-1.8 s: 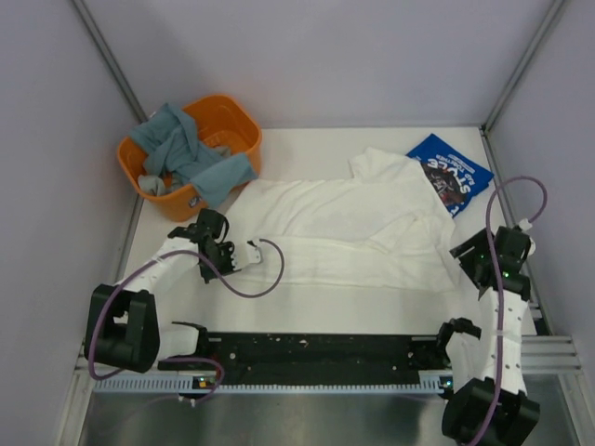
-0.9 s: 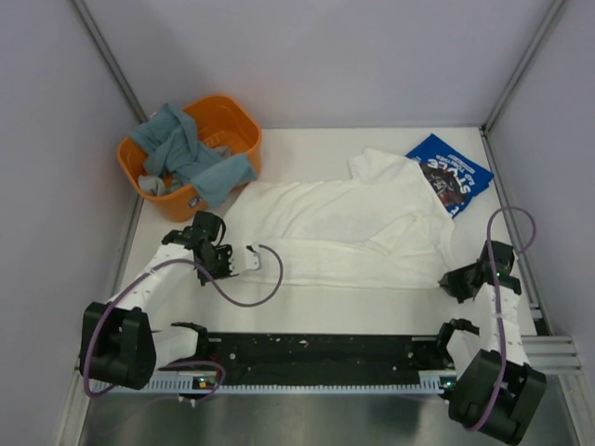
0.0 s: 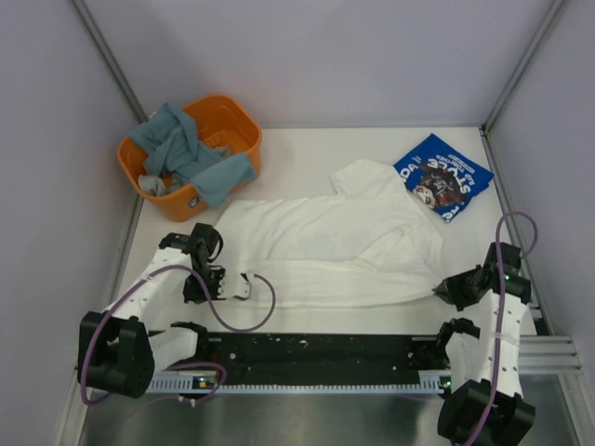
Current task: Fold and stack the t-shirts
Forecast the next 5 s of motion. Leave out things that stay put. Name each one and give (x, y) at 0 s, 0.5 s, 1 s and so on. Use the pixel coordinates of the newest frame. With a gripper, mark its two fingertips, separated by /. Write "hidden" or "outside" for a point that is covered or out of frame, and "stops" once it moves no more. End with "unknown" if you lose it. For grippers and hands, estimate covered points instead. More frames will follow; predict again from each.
robot's left gripper: (199, 301)/(199, 303) (224, 243)/(223, 262) (348, 251)/(345, 263) (374, 262)/(371, 273) (371, 267)/(371, 267) (369, 262)/(369, 262) (351, 236)/(351, 236) (337, 229)/(345, 240) (276, 221)/(281, 239) (217, 279)/(223, 298) (213, 296)/(216, 315)
robot's right gripper: (436, 292)/(436, 293) (472, 242)/(477, 252) (416, 260)/(417, 260) (413, 259)/(414, 260) (420, 263)/(421, 263) (425, 267)/(425, 267) (425, 267)/(425, 267) (427, 257)/(431, 261) (408, 190)/(429, 198) (370, 196)/(393, 207) (414, 201)/(440, 223)

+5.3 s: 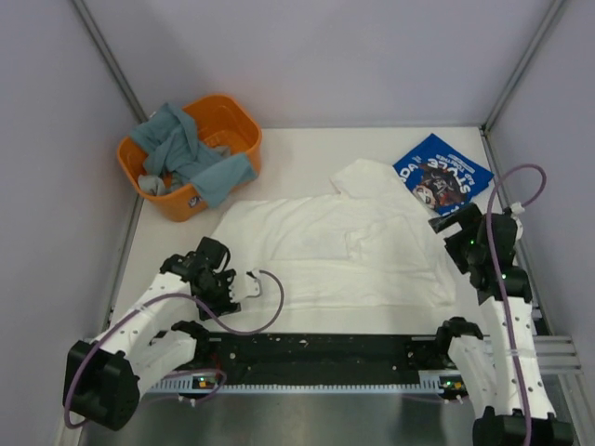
white t-shirt: (334, 251) (334, 251) (334, 251) (334, 251) (338, 252) (340, 257) (338, 265) stops
robot's left gripper: (215, 297)/(217, 317) (215, 297)/(217, 317) (215, 296)/(217, 315) (216, 299)/(218, 314) (219, 301)/(219, 301) (219, 307)/(219, 308) (224, 265)/(226, 283) (247, 208)/(254, 217) (230, 217)/(237, 224) (211, 220)/(220, 226) (214, 220)/(222, 226)
robot's right gripper: (433, 221)/(450, 248) (432, 228)/(446, 254) (439, 294)/(445, 309) (434, 299)/(439, 319) (439, 309)/(440, 312) (452, 311)/(452, 312) (475, 258)/(479, 291) (424, 175)/(446, 187) (389, 145)/(408, 145) (371, 163)/(390, 161) (366, 169)/(367, 169)

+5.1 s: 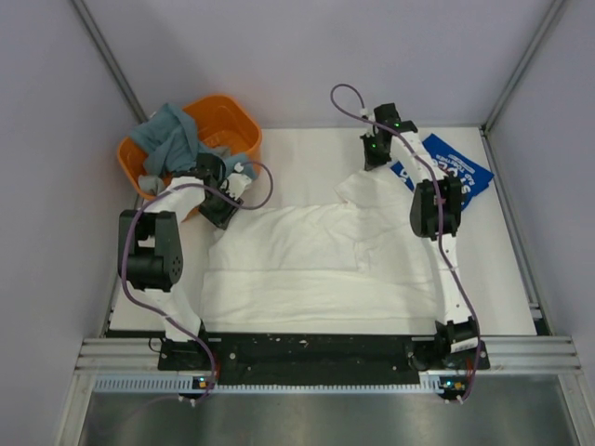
white t-shirt: (338, 265) (336, 265) (334, 266) (336, 275) (340, 283) stops
robot's left gripper: (217, 221)/(226, 228) (223, 228)/(223, 228) (219, 223)/(219, 223) (217, 280)/(220, 294) (235, 245)/(238, 262) (248, 257)/(249, 273) (240, 269)/(241, 278) (233, 278)/(233, 289) (235, 273)/(235, 286) (235, 274)/(236, 286) (239, 276)/(239, 290)
robot's right gripper: (364, 170)/(364, 170) (362, 157)/(363, 157) (387, 189)/(387, 189) (404, 245)/(404, 245) (409, 244)/(420, 246) (414, 250)/(425, 253) (415, 253)/(417, 254) (417, 251)/(422, 252) (409, 256)/(415, 258) (412, 258)/(413, 258) (414, 248)/(414, 248)

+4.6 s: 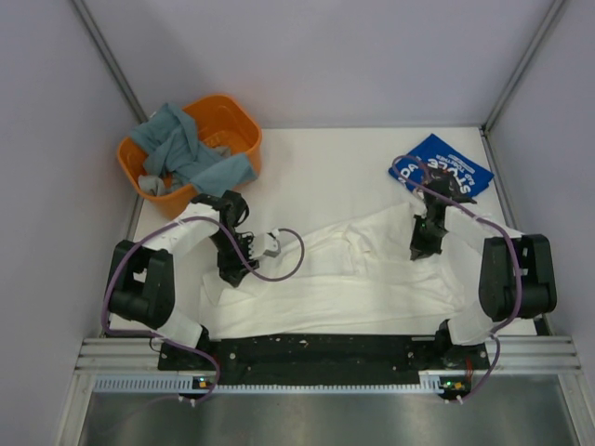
white t-shirt: (339, 285) (339, 285) (339, 285) (338, 284) (337, 283) (337, 283) (337, 283) (334, 281) (324, 278) (315, 275) (315, 275)
robot's left gripper: (237, 274)/(238, 286) (239, 281)/(238, 295) (238, 292)/(238, 294) (230, 273)/(230, 273) (227, 266)/(227, 266) (227, 266)/(227, 266) (227, 266)/(227, 266) (224, 263)/(224, 263) (208, 225)/(208, 225) (220, 248)/(221, 251) (220, 272)/(222, 284)
robot's right gripper: (412, 258)/(412, 258) (414, 245)/(414, 245) (415, 243)/(416, 243) (420, 235)/(422, 235) (410, 249)/(421, 253) (408, 254)/(415, 256) (407, 253)/(412, 255) (410, 255)/(411, 255) (428, 222)/(429, 222) (423, 222)/(424, 222) (422, 223)/(423, 223)

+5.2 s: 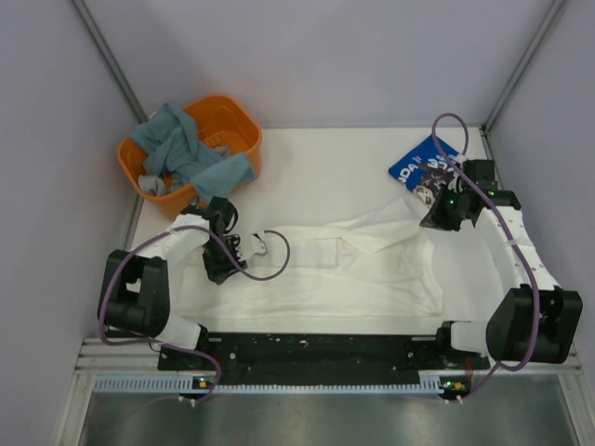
robot's left gripper: (218, 271)/(221, 283) (220, 280)/(221, 284) (220, 281)/(220, 281) (215, 261)/(215, 261) (192, 234)/(192, 234) (184, 233)/(184, 233) (187, 250)/(187, 250) (192, 250)/(195, 262) (294, 229)/(293, 243) (364, 278)/(360, 285) (366, 275)/(362, 283)
robot's right gripper: (422, 224)/(423, 224) (422, 224)/(423, 224) (422, 224)/(423, 224) (423, 224)/(423, 224) (428, 220)/(428, 220) (426, 236)/(426, 236) (423, 256)/(423, 257) (421, 253)/(421, 254) (415, 238)/(415, 238) (412, 234)/(413, 234) (413, 233)/(414, 233)

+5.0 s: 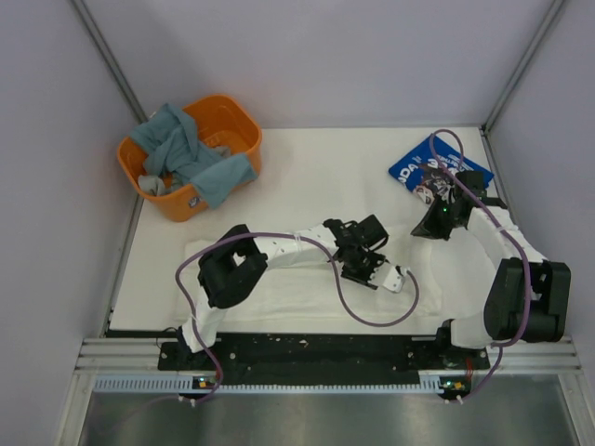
white t-shirt: (313, 282) (313, 282) (313, 282) (313, 282) (313, 282) (313, 282) (313, 282) (313, 282) (309, 279) (295, 266) (282, 255)
robot's left gripper: (366, 275)/(361, 283) (366, 273)/(363, 278) (363, 275)/(363, 275) (359, 269)/(359, 269) (345, 278)/(345, 278) (345, 288)/(345, 288) (343, 289)/(341, 293) (324, 249)/(324, 253) (240, 253)/(241, 255) (208, 261)/(209, 262) (199, 273)/(203, 277)
robot's right gripper: (413, 233)/(414, 233) (414, 233)/(414, 233) (415, 232)/(415, 232) (417, 234)/(417, 234) (410, 273)/(410, 273) (412, 295)/(412, 296) (414, 299)/(421, 312) (422, 242)/(435, 254) (410, 232)/(416, 236) (384, 199)/(388, 202) (349, 173)/(360, 176)

